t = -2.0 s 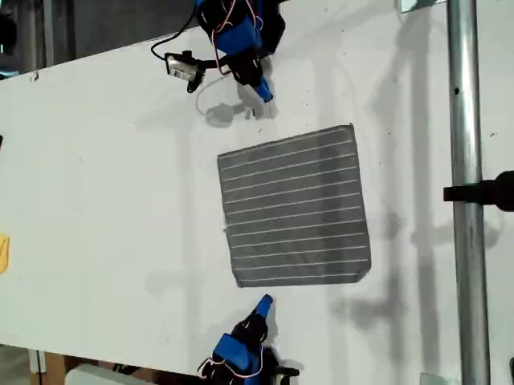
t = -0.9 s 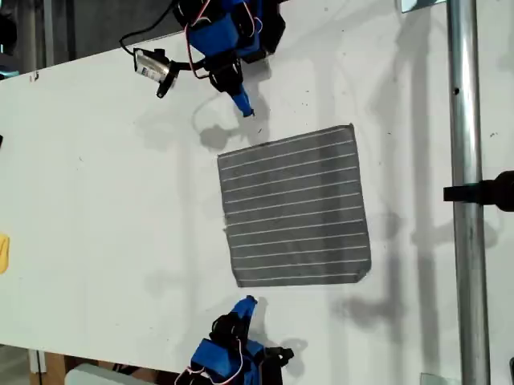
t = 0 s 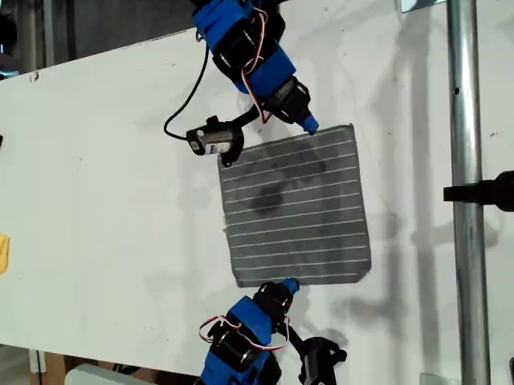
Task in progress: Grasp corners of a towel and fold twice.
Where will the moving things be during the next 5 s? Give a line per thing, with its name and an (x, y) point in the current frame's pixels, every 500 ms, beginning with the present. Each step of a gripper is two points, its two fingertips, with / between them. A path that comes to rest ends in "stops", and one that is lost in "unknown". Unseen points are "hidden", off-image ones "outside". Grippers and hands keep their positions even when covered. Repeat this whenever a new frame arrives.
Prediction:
robot's left gripper: (295, 283)/(295, 283) (297, 284)/(297, 284) (297, 284)/(297, 284) (297, 285)/(297, 285) (296, 287)/(296, 287) (295, 287)/(295, 287) (305, 282)/(322, 269) (335, 276)/(354, 264) (342, 271)/(360, 258) (345, 270)/(351, 264) (347, 269)/(348, 269)
robot's right gripper: (311, 132)/(310, 131) (313, 123)/(287, 106) (319, 134)/(296, 119) (323, 134)/(303, 122) (330, 142)/(329, 141) (331, 145)/(331, 145) (331, 146)/(331, 146) stops

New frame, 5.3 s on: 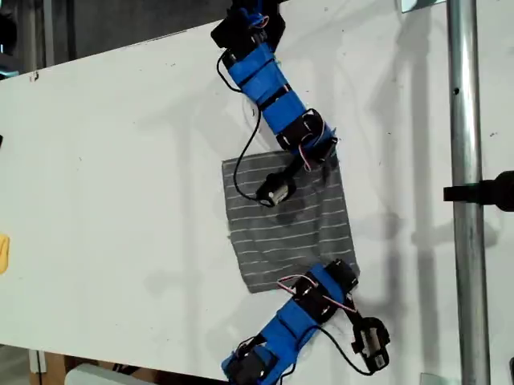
gray striped towel: (290, 219) (282, 221) (256, 225) (241, 226) (245, 224) (245, 224) (242, 226) (239, 228) (240, 228) (243, 226) (247, 223)
robot's left gripper: (343, 271)/(344, 271) (316, 272)/(317, 272) (255, 278)/(255, 278) (233, 286)/(235, 281) (254, 293)/(258, 284) (249, 296)/(254, 287) (234, 298)/(235, 293) (214, 302)/(215, 300) (238, 303)/(239, 302) (251, 296)/(251, 295) (252, 298)/(251, 295)
robot's right gripper: (327, 152)/(326, 152) (316, 161)/(316, 161) (241, 181)/(241, 181) (211, 175)/(211, 175) (234, 171)/(234, 171) (242, 172)/(242, 172) (232, 171)/(231, 170) (218, 172)/(217, 171) (237, 172)/(237, 172) (247, 168)/(246, 168) (240, 153)/(230, 134)

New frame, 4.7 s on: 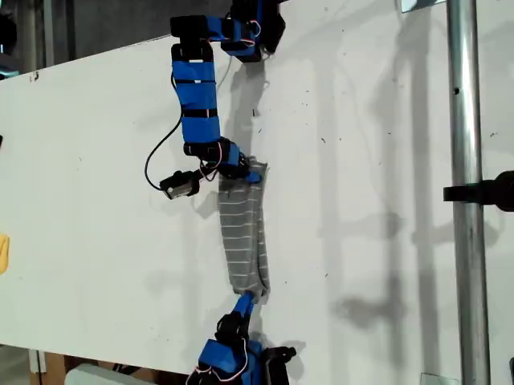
gray striped towel: (244, 225) (249, 221) (250, 225) (250, 226) (250, 226) (250, 227) (252, 228) (256, 189) (260, 140) (265, 159) (263, 161)
robot's left gripper: (251, 297)/(250, 294) (255, 299)/(254, 295) (284, 312)/(284, 308) (311, 345)/(315, 340) (312, 350)/(317, 347) (311, 347)/(315, 344) (311, 346)/(315, 343) (311, 346)/(315, 344) (311, 346)/(315, 344) (310, 344)/(314, 342) (303, 333)/(309, 332)
robot's right gripper: (247, 164)/(241, 153) (229, 142)/(221, 121) (223, 116)/(221, 92) (233, 101)/(234, 76) (236, 105)/(239, 75) (235, 143)/(238, 114) (241, 176)/(242, 164) (238, 136)/(238, 135) (230, 113)/(230, 112) (243, 170)/(243, 159) (187, 141)/(187, 140)

